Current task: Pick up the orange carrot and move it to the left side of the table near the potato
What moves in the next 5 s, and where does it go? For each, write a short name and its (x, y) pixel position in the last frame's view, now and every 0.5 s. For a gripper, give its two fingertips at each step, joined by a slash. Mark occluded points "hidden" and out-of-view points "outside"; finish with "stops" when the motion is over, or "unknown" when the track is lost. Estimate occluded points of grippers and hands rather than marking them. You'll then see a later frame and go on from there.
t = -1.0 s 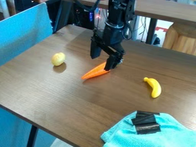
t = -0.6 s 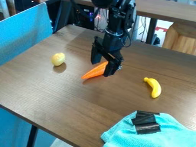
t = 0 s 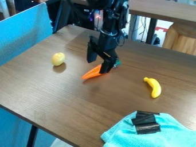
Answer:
orange toy carrot: (100, 69) (100, 69) (100, 69) (99, 68) (97, 67) (77, 54) (46, 53) (30, 61) (25, 66) (25, 68) (26, 68)
black robot gripper: (89, 62)/(102, 73) (91, 65)/(104, 76) (88, 67)/(101, 78) (87, 69)/(98, 77) (87, 71)/(95, 76) (66, 60)/(75, 65) (36, 59)/(46, 64) (20, 68)/(31, 71) (15, 72)/(26, 75) (16, 74)/(27, 77) (17, 75)/(29, 78)

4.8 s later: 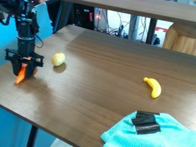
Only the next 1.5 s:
black robot gripper: (17, 75)/(28, 78) (17, 75)/(30, 77) (17, 74)/(33, 76) (18, 73)/(36, 75)

